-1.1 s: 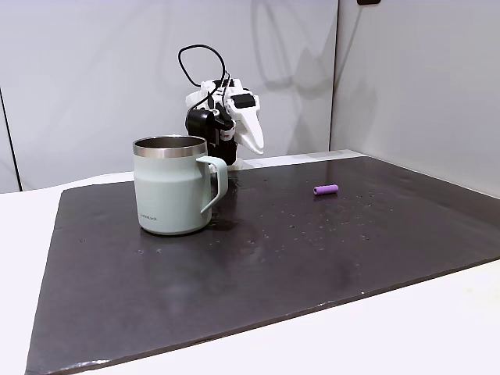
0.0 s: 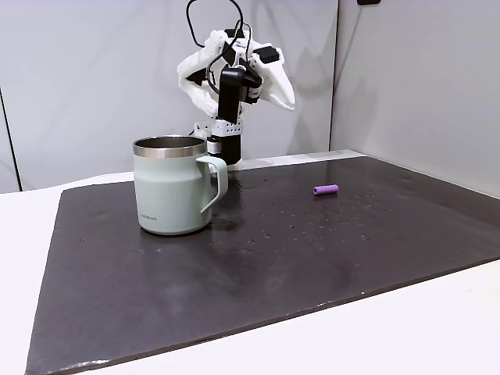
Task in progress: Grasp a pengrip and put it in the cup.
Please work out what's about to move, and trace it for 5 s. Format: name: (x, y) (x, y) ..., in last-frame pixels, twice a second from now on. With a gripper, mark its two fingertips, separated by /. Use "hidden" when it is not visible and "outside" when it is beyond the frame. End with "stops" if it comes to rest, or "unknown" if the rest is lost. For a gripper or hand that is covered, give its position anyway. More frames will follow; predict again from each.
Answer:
purple pen grip: (326, 190) (326, 190) (326, 190) (326, 190) (326, 190) (325, 187) (322, 180) (328, 130) (297, 100) (230, 86) (189, 89)
white robot gripper: (294, 106)/(291, 110) (309, 123)/(302, 124) (325, 140)/(313, 138) (329, 169)/(315, 162) (329, 191)/(316, 181) (329, 195)/(318, 186) (326, 185)/(321, 179) (333, 131)/(327, 127) (301, 100)/(296, 97) (233, 88)/(231, 84) (191, 91)/(192, 87)

